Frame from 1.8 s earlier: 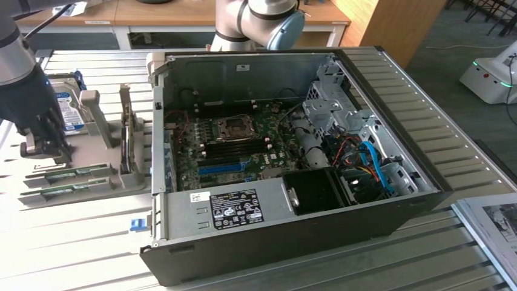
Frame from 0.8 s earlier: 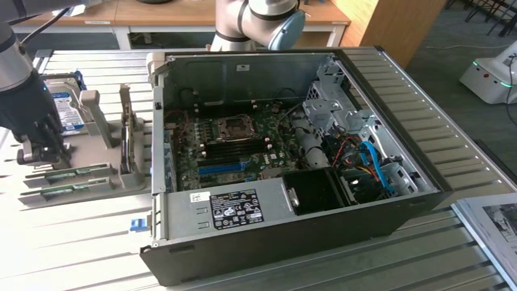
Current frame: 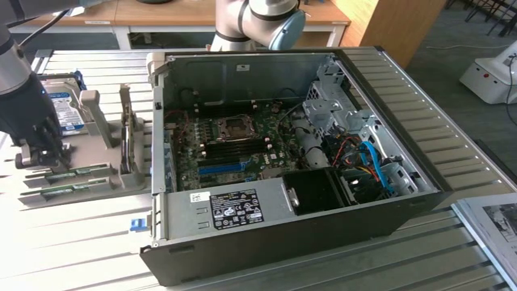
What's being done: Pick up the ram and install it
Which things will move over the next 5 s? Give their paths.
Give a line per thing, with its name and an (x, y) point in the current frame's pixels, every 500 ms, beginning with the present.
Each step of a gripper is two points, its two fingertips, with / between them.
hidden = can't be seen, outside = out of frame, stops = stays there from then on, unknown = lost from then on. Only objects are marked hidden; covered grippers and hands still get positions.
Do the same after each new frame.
black robot gripper: (59, 171)/(61, 166) (59, 174)/(61, 168) (59, 175)/(61, 169) (60, 176)/(61, 171) (62, 178)/(64, 172) (64, 181)/(66, 174) (66, 183)/(68, 176) (67, 184)/(69, 178) (68, 186)/(70, 179) stops

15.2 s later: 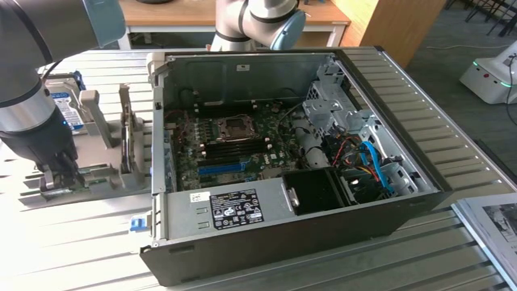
green RAM stick: (65, 190) (65, 189) (63, 187) (62, 185) (60, 182) (57, 180) (55, 177) (53, 175) (51, 173) (48, 171) (46, 169)
black robot gripper: (77, 188)/(78, 186) (76, 187)/(77, 185) (75, 186)/(75, 183) (73, 184)/(74, 181) (71, 181)/(72, 179) (69, 178)/(70, 176) (67, 175)/(68, 173) (65, 173)/(66, 171) (64, 171)/(65, 169) (62, 169)/(63, 167) (60, 167)/(61, 165)

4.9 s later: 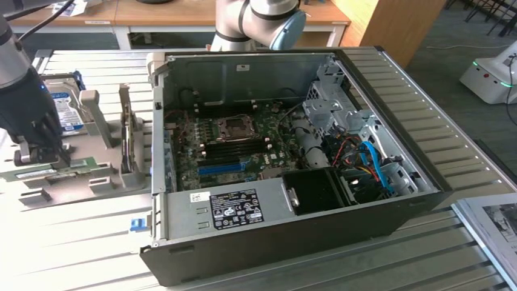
green RAM stick: (47, 169) (45, 167) (44, 165) (42, 162) (41, 161) (39, 159) (38, 157) (37, 155) (35, 153) (33, 151) (32, 149)
black robot gripper: (61, 167)/(61, 165) (59, 166)/(60, 163) (57, 163)/(58, 161) (56, 161)/(57, 158) (54, 159)/(55, 156) (53, 157)/(53, 155) (51, 155)/(52, 153) (50, 153)/(50, 151) (48, 151)/(49, 149) (47, 149)/(48, 147) (46, 148)/(47, 145)

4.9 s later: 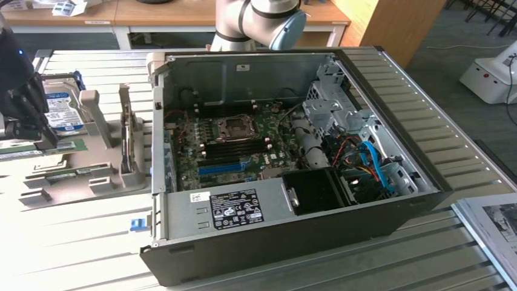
green RAM stick: (32, 150) (31, 148) (29, 145) (27, 143) (26, 140) (24, 138) (22, 135) (20, 133) (18, 130) (16, 127) (14, 124)
black robot gripper: (46, 148)/(47, 145) (45, 146)/(45, 143) (43, 144)/(44, 141) (41, 142)/(42, 139) (39, 140)/(40, 137) (38, 138)/(38, 135) (36, 135)/(37, 132) (34, 132)/(35, 129) (31, 129)/(32, 126) (29, 126)/(30, 124) (27, 124)/(28, 121)

